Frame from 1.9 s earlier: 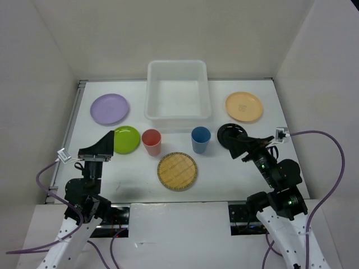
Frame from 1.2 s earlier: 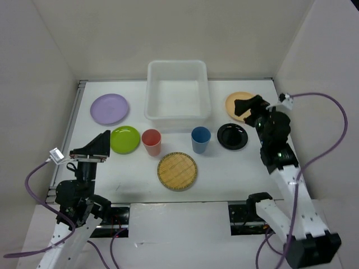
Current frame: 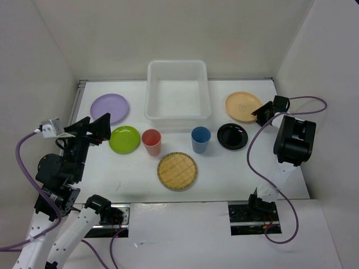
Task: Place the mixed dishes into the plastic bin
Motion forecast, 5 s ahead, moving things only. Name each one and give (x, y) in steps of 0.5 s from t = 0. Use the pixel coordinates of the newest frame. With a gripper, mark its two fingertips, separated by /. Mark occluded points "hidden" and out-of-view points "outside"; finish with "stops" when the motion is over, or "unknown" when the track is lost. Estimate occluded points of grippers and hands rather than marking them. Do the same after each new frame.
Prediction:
orange plate: (244, 106) (241, 101) (229, 77) (192, 71) (172, 75) (173, 79) (174, 89) (174, 93) stops
robot's left gripper: (90, 116)/(108, 113) (87, 116)/(106, 112) (90, 116)/(108, 113) (94, 118)/(112, 115) (94, 119)/(112, 116) (95, 119)/(112, 117) (96, 119)/(114, 116) (102, 88)/(122, 82) (86, 118)/(91, 113) (89, 127)/(95, 118) (90, 125)/(96, 117)
robot's right gripper: (253, 114)/(257, 121) (256, 117)/(256, 117) (258, 93)/(258, 93) (203, 77)/(203, 77) (189, 81)/(189, 81) (190, 85)/(190, 85) (189, 92)/(192, 93) (188, 85)/(199, 89) (210, 33)/(226, 42) (198, 51)/(216, 57) (221, 71)/(240, 77)

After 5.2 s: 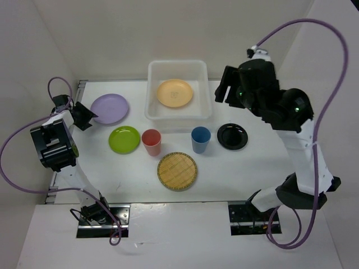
purple plate: (109, 109) (110, 109) (102, 95) (119, 68) (168, 69) (179, 83) (180, 93) (176, 92) stops
robot's left gripper: (91, 124)/(97, 116) (96, 121)/(96, 121) (90, 119)/(90, 119) (99, 68)/(99, 68) (153, 77)/(153, 77) (160, 89)/(160, 89) (161, 96)/(165, 95) (155, 80)/(165, 76) (108, 33)/(124, 25) (114, 92)/(133, 88) (108, 116)/(126, 112)
robot's right gripper: (217, 91)/(236, 95) (216, 121)/(234, 123) (221, 126)/(237, 130) (219, 129)/(235, 133) (225, 130)/(241, 135) (227, 132)/(242, 137) (227, 134)/(242, 140) (223, 136)/(237, 146) (232, 139)/(241, 152) (231, 143)/(239, 155) (231, 143)/(238, 155)

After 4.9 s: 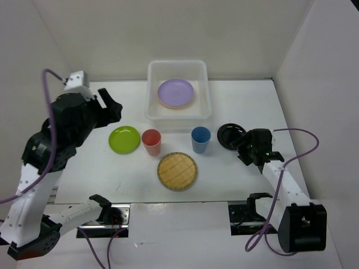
woven bamboo plate: (177, 171) (177, 171) (177, 171) (176, 170) (174, 170) (173, 169) (176, 166) (185, 171) (176, 143) (179, 95) (177, 94)
robot's left gripper: (102, 110)/(121, 105) (124, 149)/(139, 147) (128, 146)/(143, 144) (127, 143)/(142, 141) (123, 143)/(138, 140) (123, 143)/(138, 140) (122, 144)/(137, 141) (123, 143)/(138, 141) (121, 139)/(137, 136) (111, 124)/(127, 122) (108, 125)/(125, 123)
robot's right gripper: (231, 144)/(239, 155) (216, 154)/(224, 163) (200, 175)/(208, 180) (184, 179)/(192, 184) (185, 177)/(190, 181) (186, 175)/(189, 178) (189, 174)/(189, 174) (201, 178)/(201, 178) (186, 136)/(186, 136) (189, 95)/(189, 95) (187, 95)/(187, 95)

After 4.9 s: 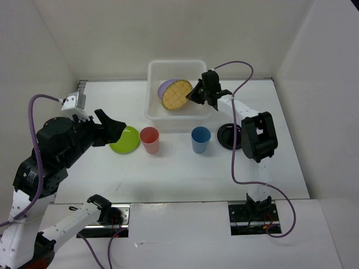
green plate: (125, 140) (125, 140) (125, 140) (125, 140) (125, 140) (125, 140) (125, 140) (124, 139) (123, 137) (99, 97) (125, 72)
robot's left gripper: (108, 125)/(125, 123) (109, 127)/(126, 125) (109, 129)/(126, 127) (115, 142)/(132, 138) (117, 151)/(127, 140) (117, 155)/(122, 143) (119, 157)/(123, 144) (121, 152)/(122, 146) (117, 148)/(117, 148) (95, 117)/(95, 117) (118, 79)/(118, 79)
robot's right gripper: (188, 97)/(188, 97) (188, 90)/(188, 90) (185, 89)/(193, 94) (183, 82)/(199, 89) (216, 66)/(233, 74) (209, 84)/(225, 91) (210, 83)/(226, 91) (209, 83)/(225, 91) (211, 82)/(226, 90) (217, 80)/(232, 88) (216, 83)/(231, 91)

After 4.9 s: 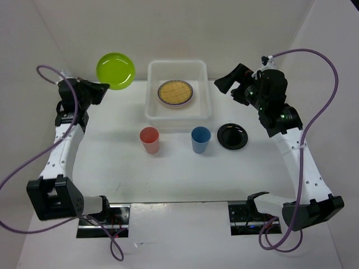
green plate: (116, 71) (164, 76) (176, 85) (177, 90) stops
black plate: (232, 136) (232, 136) (232, 136) (232, 136) (232, 136) (232, 136) (232, 136) (231, 132) (230, 127) (235, 119) (242, 97)
robot's left gripper: (108, 85)/(108, 85) (155, 80)/(155, 80) (166, 91)/(166, 91) (165, 95)/(172, 90) (164, 74)/(175, 66) (140, 28)/(154, 22) (97, 36)/(112, 33) (91, 51)/(107, 47) (82, 57)/(98, 53) (90, 57)/(107, 52) (98, 58)/(115, 53)
robot's right gripper: (216, 81)/(231, 90) (219, 88)/(234, 97) (228, 104)/(241, 115) (230, 114)/(242, 127) (233, 136)/(242, 151) (230, 145)/(235, 161) (238, 142)/(239, 157) (235, 134)/(236, 145) (235, 138)/(235, 138) (238, 134)/(238, 134) (247, 112)/(247, 112)

